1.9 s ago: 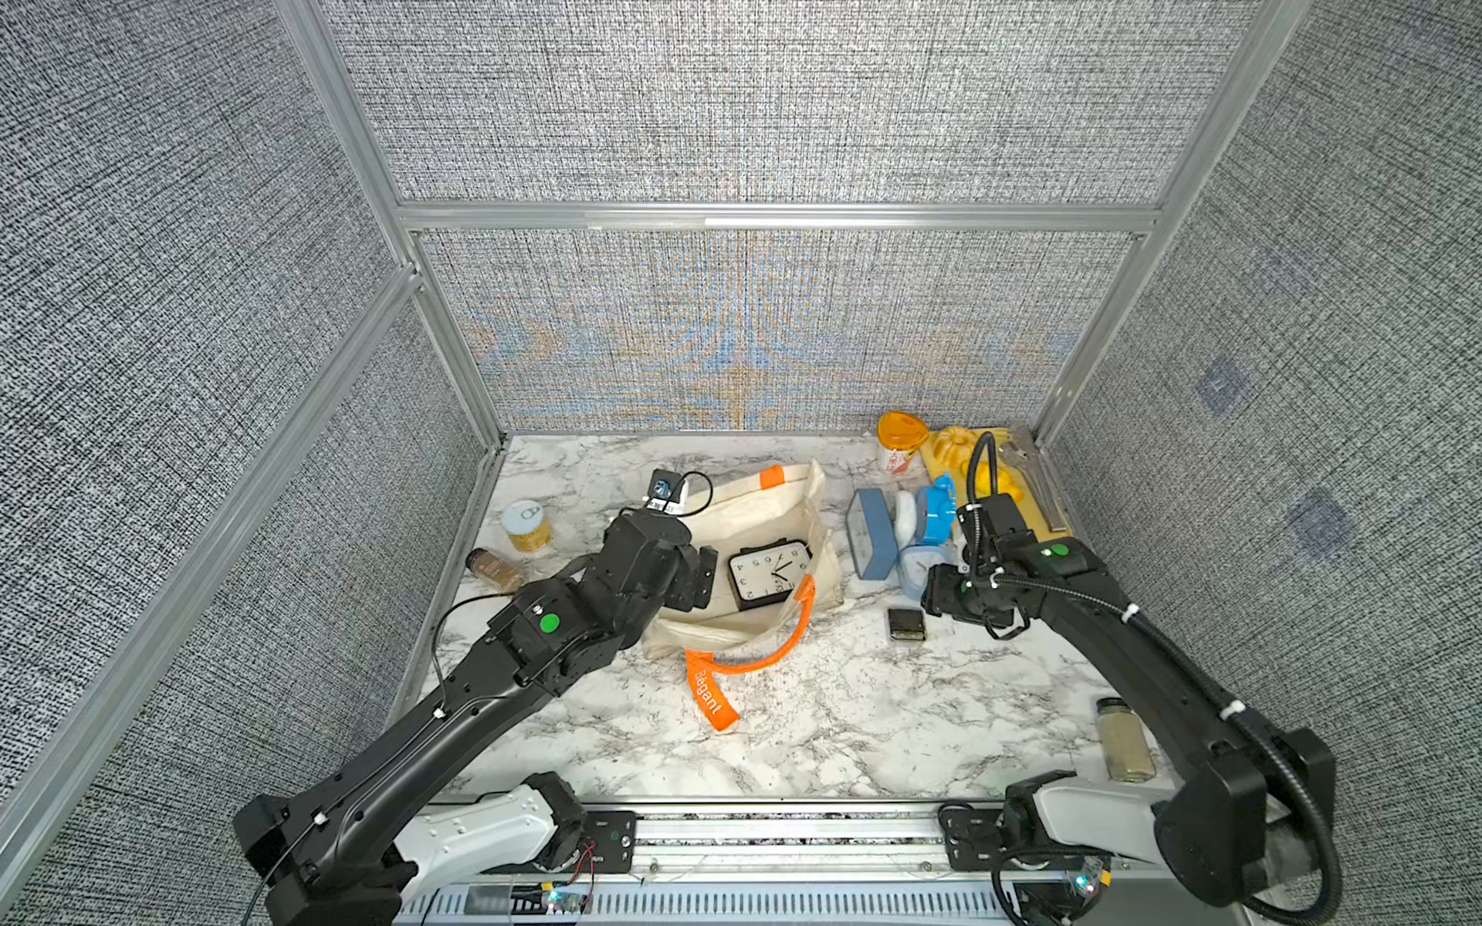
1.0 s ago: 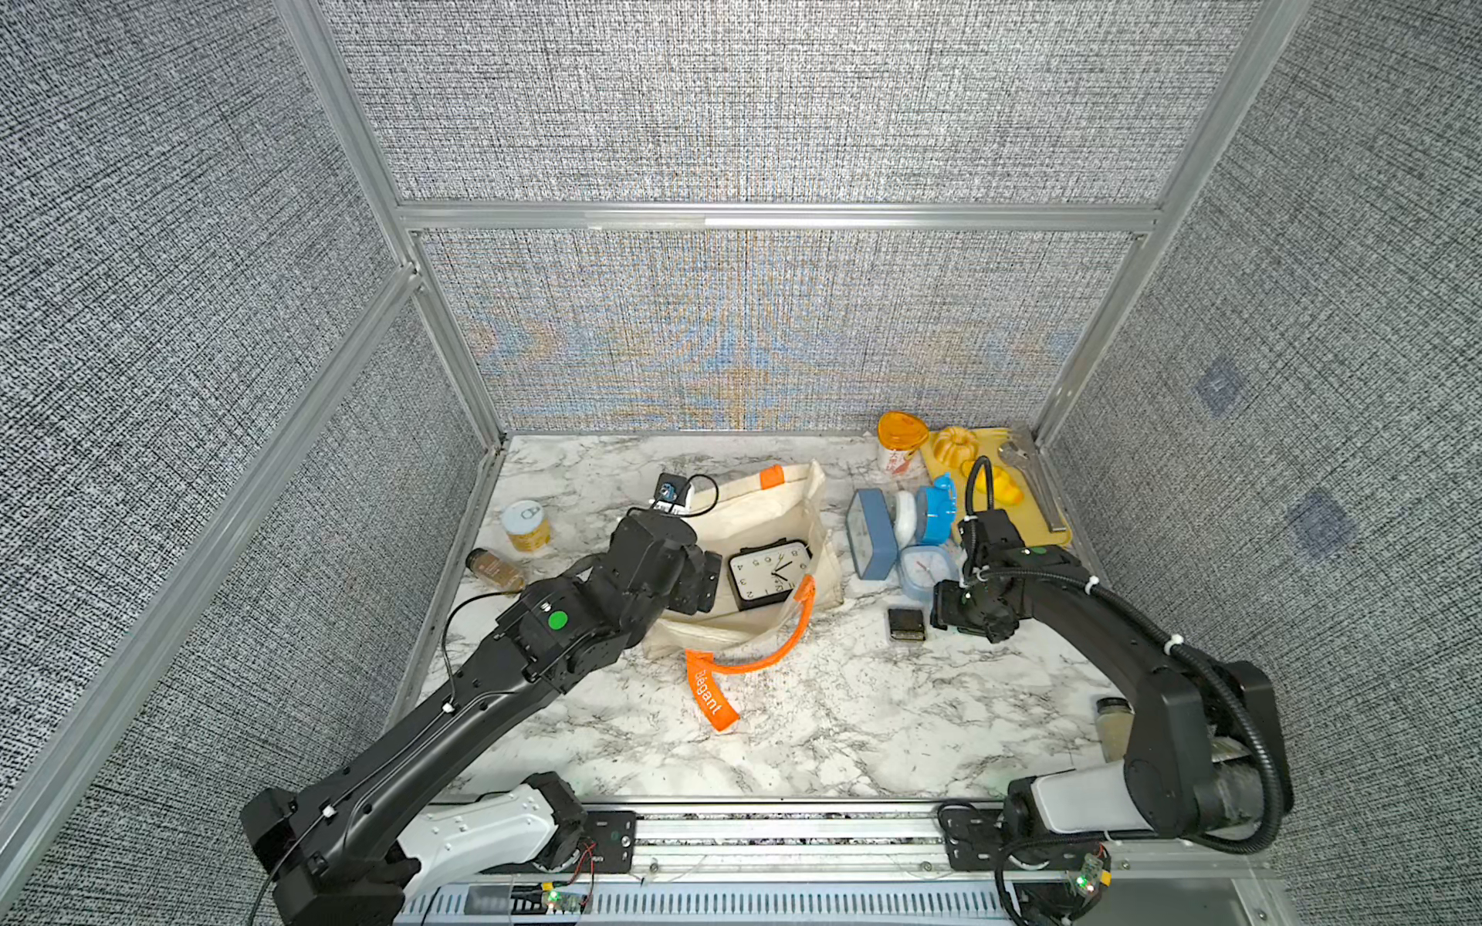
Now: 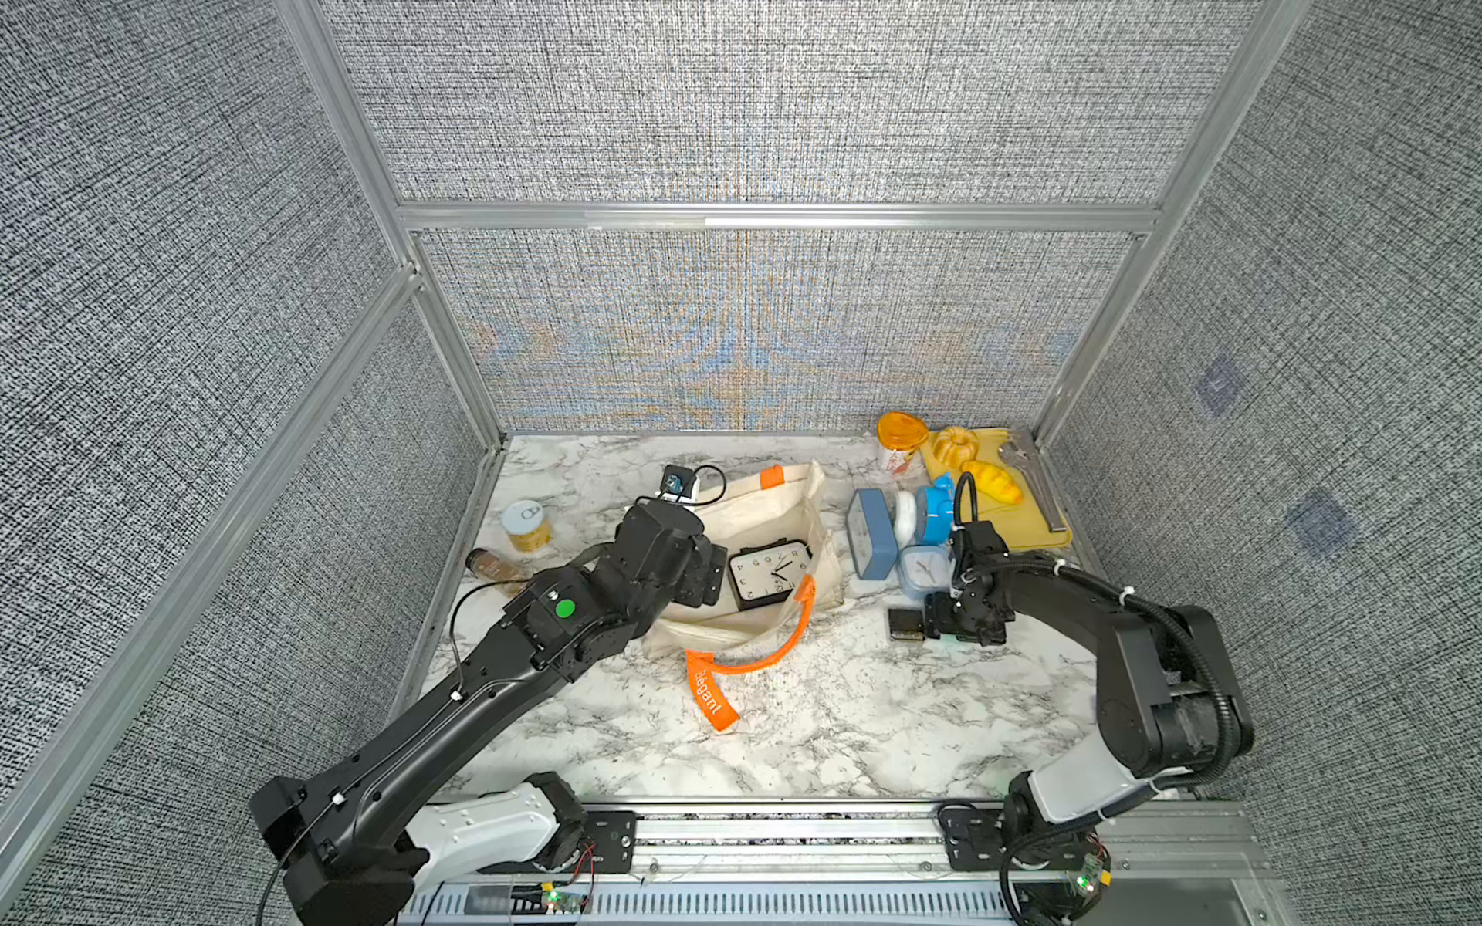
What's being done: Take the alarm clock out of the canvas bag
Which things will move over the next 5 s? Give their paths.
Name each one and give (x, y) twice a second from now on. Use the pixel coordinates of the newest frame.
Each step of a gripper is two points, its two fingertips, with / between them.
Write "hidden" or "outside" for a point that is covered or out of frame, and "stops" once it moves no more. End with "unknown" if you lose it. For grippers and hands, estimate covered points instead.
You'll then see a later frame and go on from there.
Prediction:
cream canvas bag with orange handles: (734, 567) (734, 567) (734, 567) (734, 567) (734, 572) (733, 585) (732, 597) stops
black rectangular alarm clock: (771, 572) (771, 572) (771, 572) (771, 572) (767, 572) (756, 572) (746, 572) stops
robot's left gripper: (656, 534)/(716, 550) (654, 500)/(717, 515) (665, 464)/(720, 481) (699, 466)/(742, 486) (717, 492)/(730, 499) (717, 482)/(719, 483) (721, 511)/(723, 511) (732, 515)/(734, 516) (727, 520)/(729, 521) (732, 519)/(735, 520) (728, 538)/(730, 539)
robot's right gripper: (927, 632)/(970, 637) (934, 587)/(989, 596) (880, 554)/(928, 551) (861, 575)/(907, 571) (862, 573)/(908, 570) (840, 533)/(885, 529) (737, 551)/(781, 545) (703, 573)/(754, 588) (716, 579)/(765, 608) (724, 582)/(767, 613) (738, 573)/(776, 609)

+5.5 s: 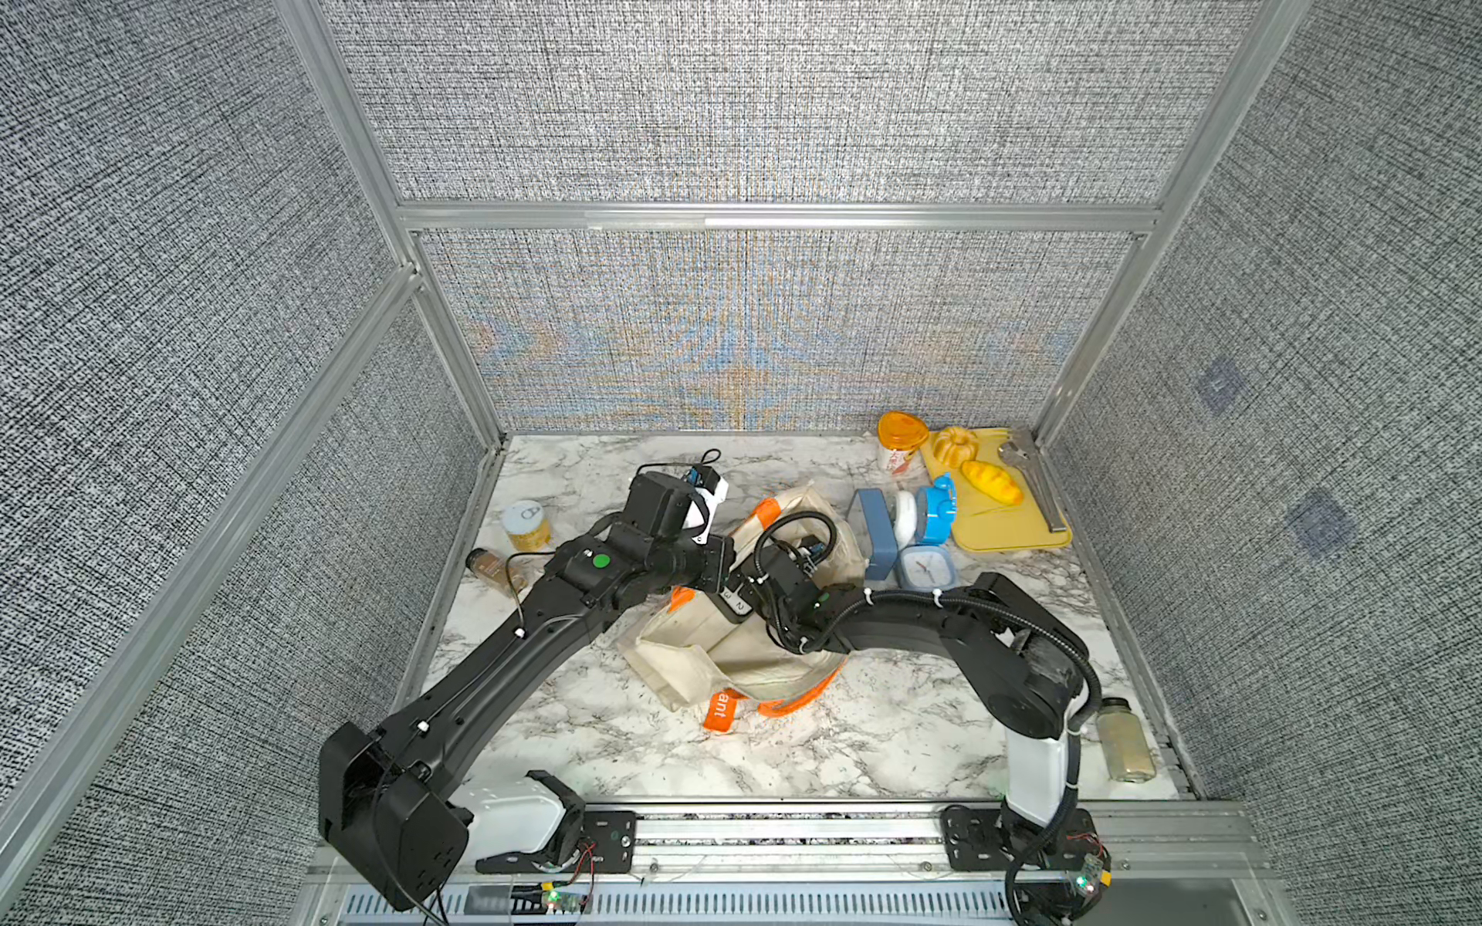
black rectangular alarm clock: (748, 583) hidden hidden hidden hidden hidden (726, 607) (716, 610) (715, 607) (716, 573) (723, 561)
robot's left gripper: (732, 556)/(734, 557) (734, 564)/(736, 564) (730, 571)/(732, 571) (730, 569)/(732, 570) (718, 568)/(720, 569) (722, 574)/(724, 576) (726, 577)/(727, 579) (710, 582)/(711, 584) (703, 571)/(705, 573) (690, 513)/(691, 515) (716, 550)/(718, 552)
robot's right gripper: (734, 570)/(772, 602) (721, 555)/(752, 590) (712, 554)/(741, 582) (704, 540)/(734, 562) (710, 557)/(753, 576) (719, 555)/(768, 565) (717, 582)/(771, 597) (690, 586)/(743, 599) (688, 593)/(742, 604) (708, 566)/(753, 579) (688, 550)/(730, 581)

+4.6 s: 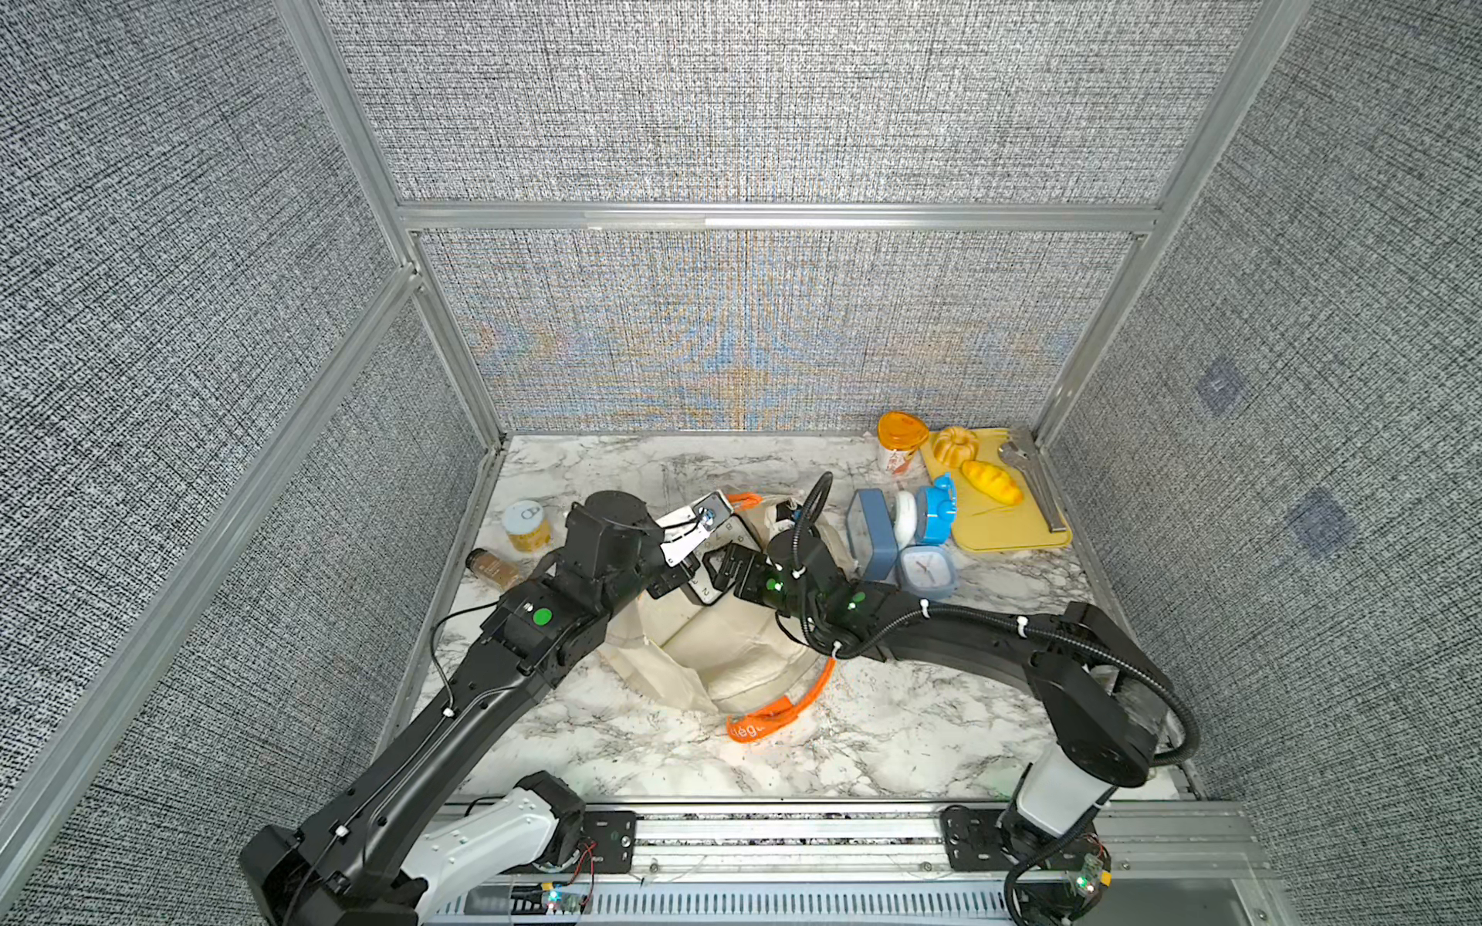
robot's left gripper: (689, 518)/(691, 521) (717, 553)/(719, 555) (714, 554)/(715, 556) (711, 554)/(713, 556) (672, 569)/(675, 571) (654, 561)/(656, 562) (687, 539)/(689, 540) (682, 549)/(684, 551) (691, 553)/(693, 555) (682, 551)/(685, 553) (688, 538)/(690, 540)
robot's right gripper: (705, 557)/(749, 573) (691, 555)/(733, 587) (692, 563)/(731, 600) (680, 554)/(720, 589) (654, 580)/(707, 588) (698, 616)/(749, 587) (668, 608)/(708, 560) (655, 598)/(701, 563) (686, 586)/(730, 560) (705, 576)/(750, 551) (686, 582)/(735, 553)

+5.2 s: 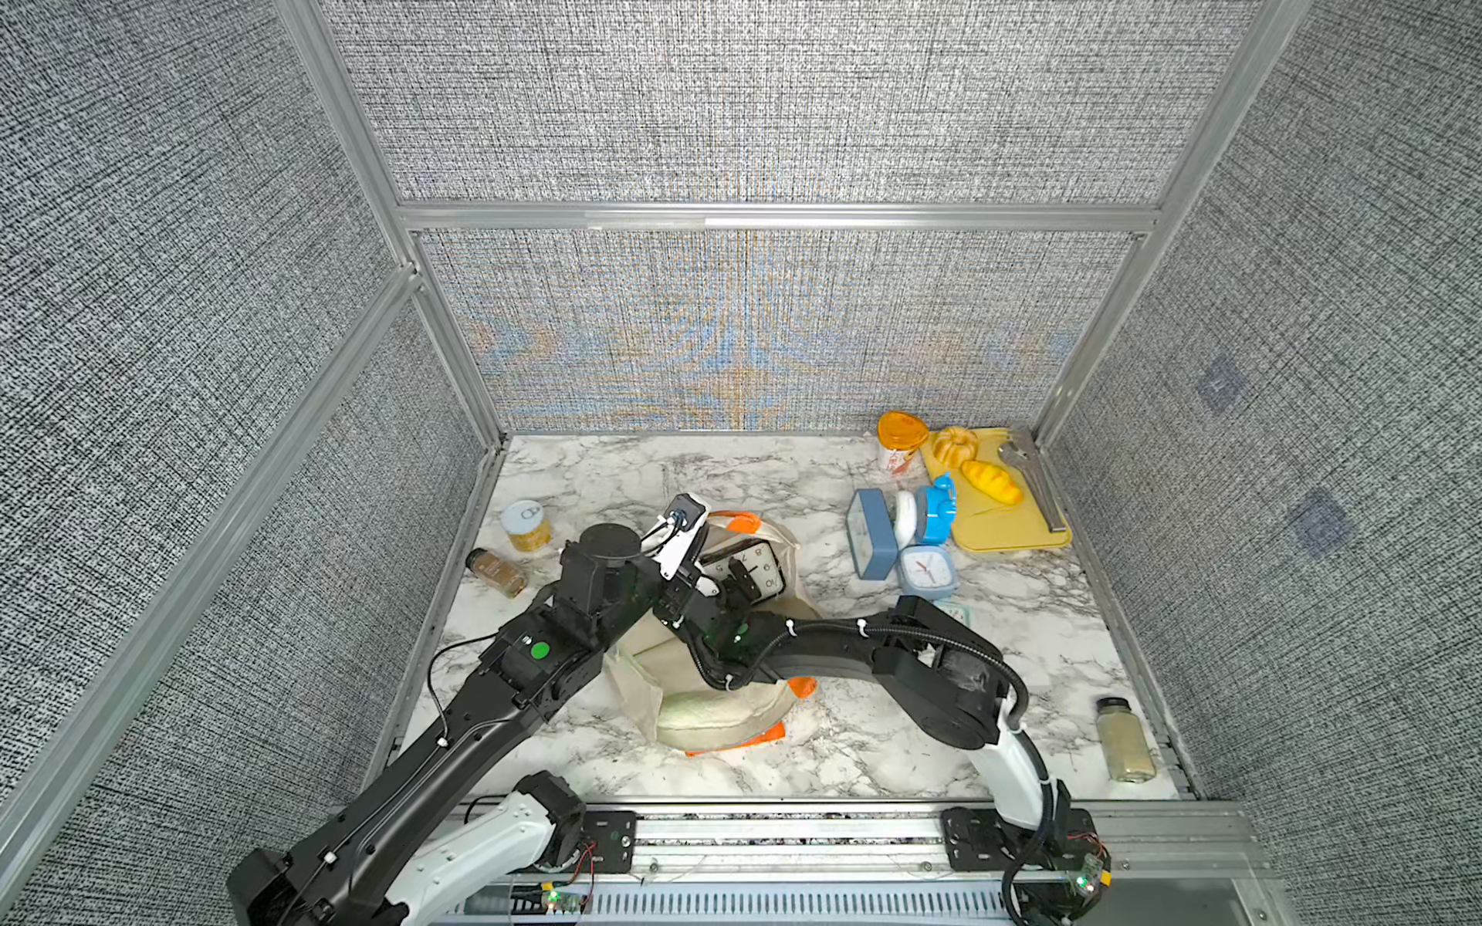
cream canvas bag with orange handles: (711, 634) (720, 630) (725, 625) (725, 620) (729, 618) (727, 604) (739, 601) (744, 600) (733, 605) stops
robot's left gripper: (691, 536)/(694, 538) (684, 539)/(686, 541) (672, 533)/(675, 534) (655, 522)/(657, 524) (649, 522)/(652, 523) (669, 523)/(671, 524) (672, 533)/(674, 534) (668, 529)/(670, 531) (693, 525)/(696, 526) (694, 536)/(696, 537) (683, 542)/(685, 543)
robot's right gripper: (684, 587)/(733, 560) (715, 581)/(765, 564) (732, 580)/(781, 559) (725, 569)/(772, 543) (726, 572)/(773, 546) (718, 581)/(763, 556) (718, 573)/(761, 545) (734, 555)/(781, 527) (696, 569)/(744, 539) (679, 587)/(722, 555) (719, 563)/(762, 538)

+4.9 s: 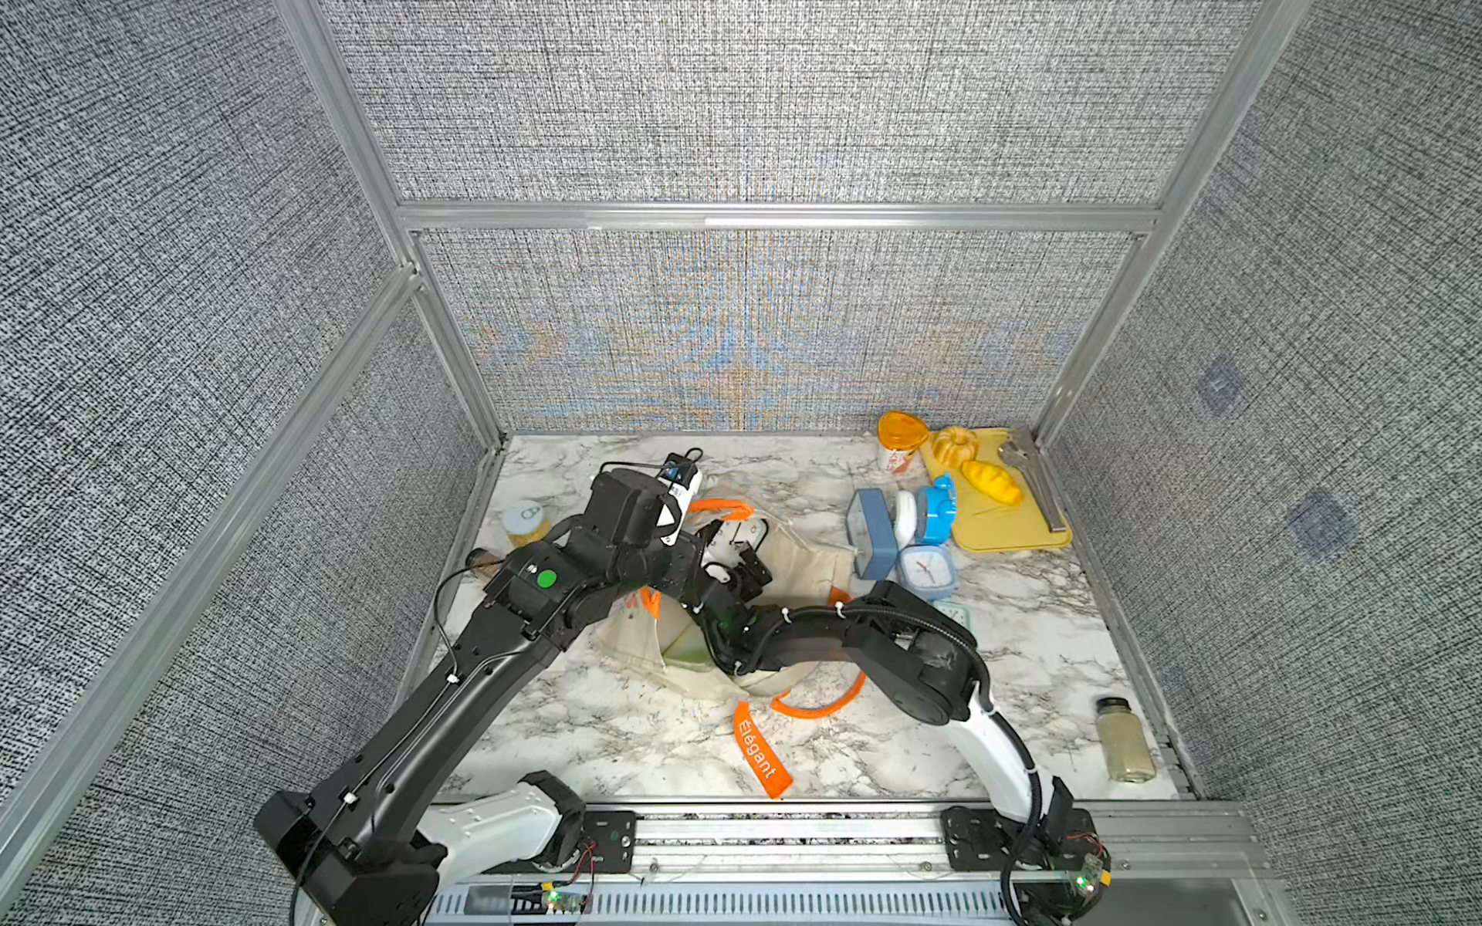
cream canvas bag with orange handles: (722, 600) (736, 583) (725, 592) (720, 598) (718, 604) (716, 602) (714, 602) (710, 597) (689, 590) (636, 594) (568, 617)
black rectangular alarm clock: (734, 549) (750, 535) (742, 540) (735, 541) (730, 540) (729, 541) (729, 544) (724, 546) (721, 510) (773, 488) (812, 476)
robot's left gripper: (685, 540)/(688, 541) (678, 542)/(681, 543) (673, 545)/(675, 546) (671, 548)/(673, 549) (675, 549)/(677, 550) (682, 550)/(684, 551) (684, 551)/(686, 552) (675, 542)/(677, 543) (591, 528)/(594, 528) (529, 524)/(532, 524) (501, 482)/(566, 482)
robot's right gripper: (706, 569)/(749, 544) (735, 545)/(775, 516) (741, 527)/(785, 502) (729, 546)/(773, 511) (734, 550)/(768, 509) (716, 552)/(744, 507) (709, 552)/(724, 523) (717, 552)/(728, 533) (732, 514)/(746, 496) (792, 486)/(810, 479) (831, 469)/(847, 477)

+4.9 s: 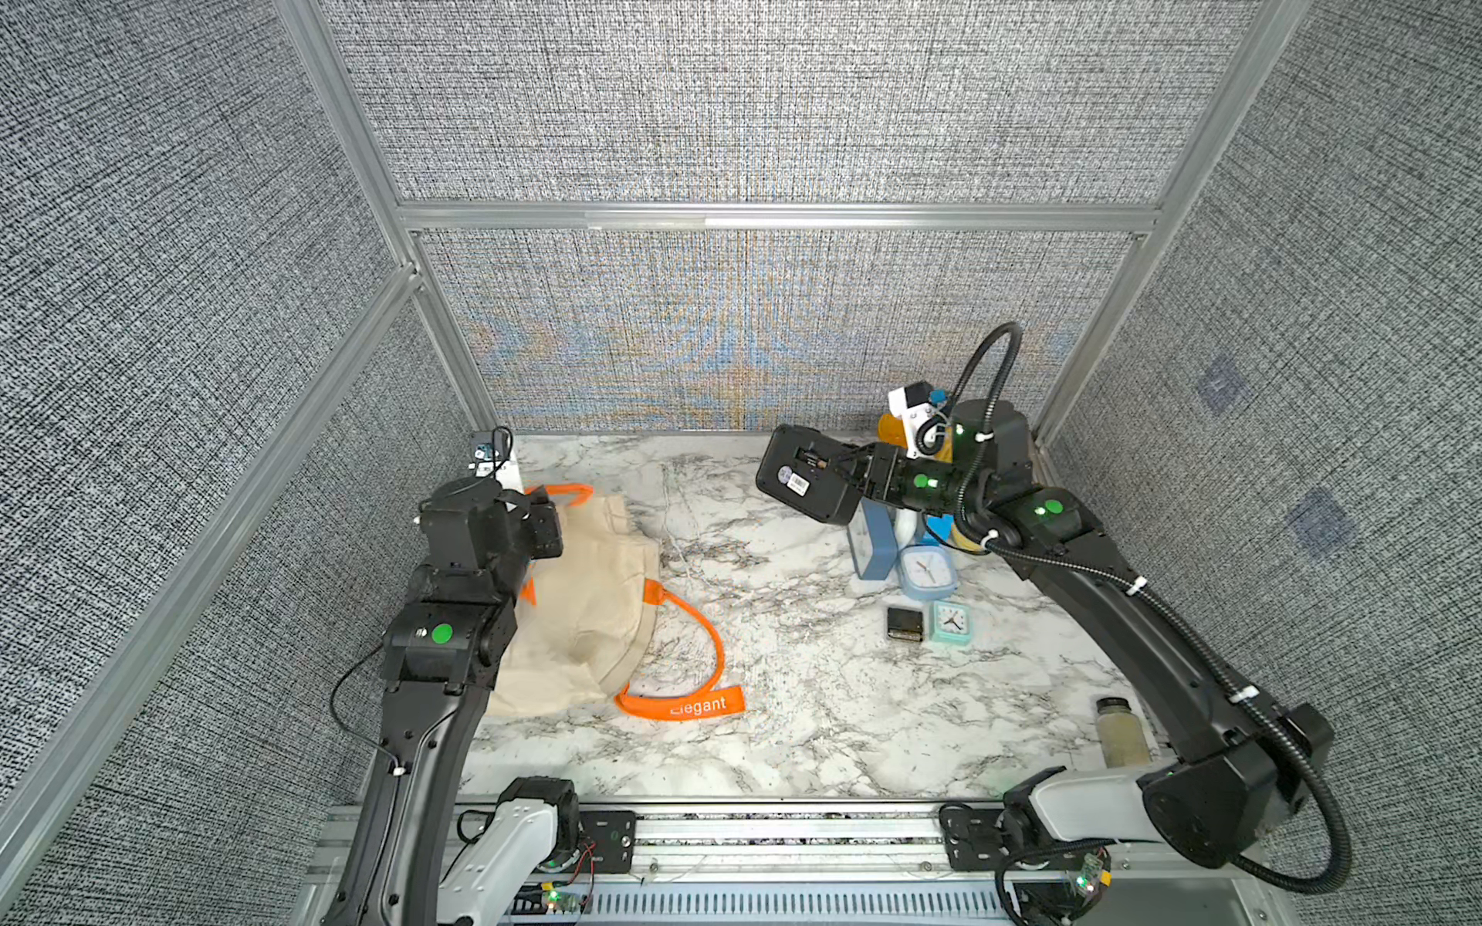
cream canvas bag with orange handles: (570, 609) (560, 648) (548, 644) stops
black rectangular alarm clock: (811, 475) (817, 482) (815, 488) (806, 507) (806, 511) (804, 511) (800, 508) (791, 510) stops
robot's left gripper: (510, 492)/(543, 490) (540, 458)/(602, 477) (672, 474)/(704, 531) (753, 504)/(767, 562) (764, 489)/(782, 546) (782, 502)/(789, 533) (775, 499)/(784, 533) (753, 494)/(761, 524) (766, 498)/(768, 525) (775, 504)/(775, 528) (781, 505)/(782, 527)
robot's right gripper: (828, 463)/(844, 469) (839, 466)/(853, 479) (850, 463)/(853, 489) (843, 480)/(843, 510) (845, 485)/(845, 517) (846, 486)/(845, 519) (874, 445)/(871, 517) (954, 453)/(983, 506) (961, 524)/(1018, 556) (947, 539)/(1009, 564) (931, 549)/(993, 570)

